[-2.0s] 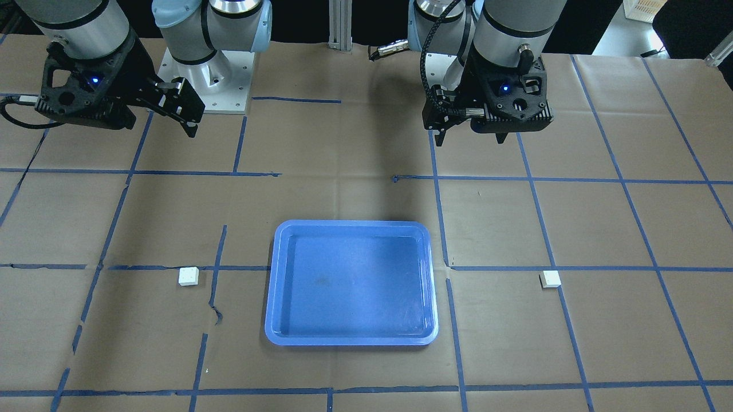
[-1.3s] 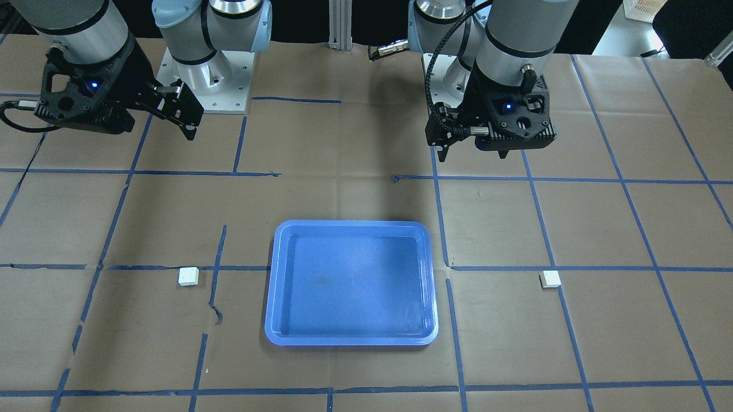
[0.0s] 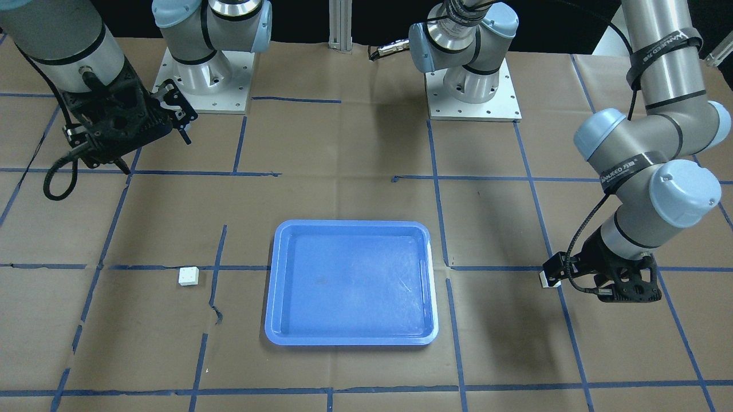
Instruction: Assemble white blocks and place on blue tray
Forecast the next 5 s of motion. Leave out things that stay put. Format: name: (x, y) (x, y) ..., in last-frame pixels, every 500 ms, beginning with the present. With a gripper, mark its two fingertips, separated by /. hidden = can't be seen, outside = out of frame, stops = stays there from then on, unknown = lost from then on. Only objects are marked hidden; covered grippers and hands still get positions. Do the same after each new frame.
small white block: (551, 278) (551, 278) (551, 278) (551, 278) (556, 278) hidden hidden (364, 260) (354, 268) stops
robot's left gripper: (593, 282)/(550, 282) (574, 284)/(535, 283) (564, 278)/(529, 277) (558, 278)/(531, 277) (558, 275)/(543, 275) (505, 273)/(489, 268) (413, 264)/(399, 255) (369, 264)/(362, 250) (355, 279)/(355, 265) (350, 279)/(352, 265) (349, 278)/(351, 262)
robot's right gripper: (184, 143)/(130, 171) (133, 156)/(99, 203) (122, 184)/(101, 234) (155, 213)/(139, 259) (168, 239)/(161, 280) (178, 248)/(174, 288) (184, 250)/(180, 290) (187, 253)/(182, 292) (190, 260)/(186, 289) stops

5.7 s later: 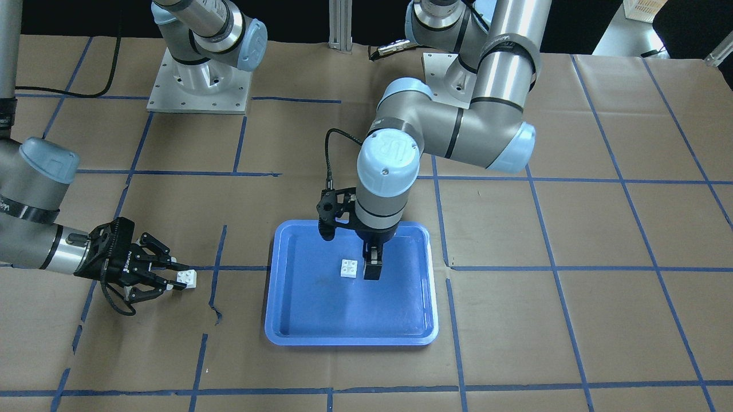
small white block: (187, 278) (219, 275) (252, 271) (284, 269) (312, 271) (326, 270) (330, 269) stops
robot's left gripper: (369, 271)/(370, 230) (441, 211)/(426, 168) (487, 163)/(445, 130) (497, 153)/(442, 141) (498, 158)/(443, 153) stops
robot's right gripper: (188, 271)/(186, 286) (191, 266)/(188, 282) (232, 258)/(228, 275) (292, 261)/(288, 278) (322, 264)/(319, 280) (327, 263)/(324, 277) (333, 260)/(331, 275) stops

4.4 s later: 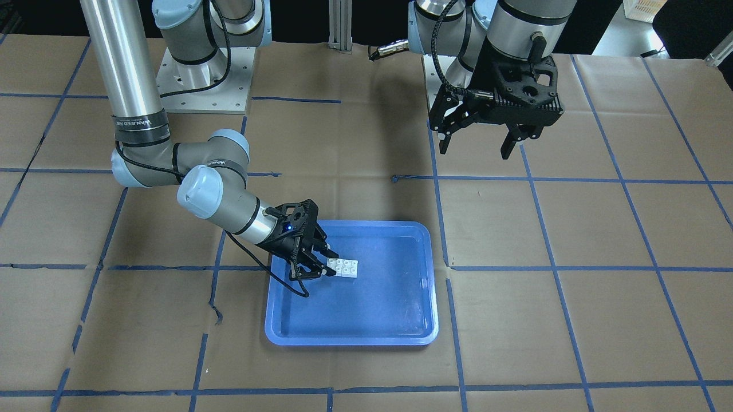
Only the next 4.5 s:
robot's left gripper: (500, 156)/(444, 151) (499, 156)/(444, 151) (499, 156)/(443, 151) (499, 156)/(443, 151) (500, 156)/(444, 151) (500, 154)/(444, 149) (505, 146)/(449, 143) (508, 142)/(452, 139) stops
robot's right gripper: (336, 259)/(334, 273) (336, 259)/(334, 273) (337, 258)/(334, 274) (337, 256)/(334, 275) (335, 260)/(326, 294) (311, 260)/(292, 305) (263, 238)/(223, 279) (236, 193)/(180, 217) (198, 142)/(135, 150) (189, 115)/(127, 114)

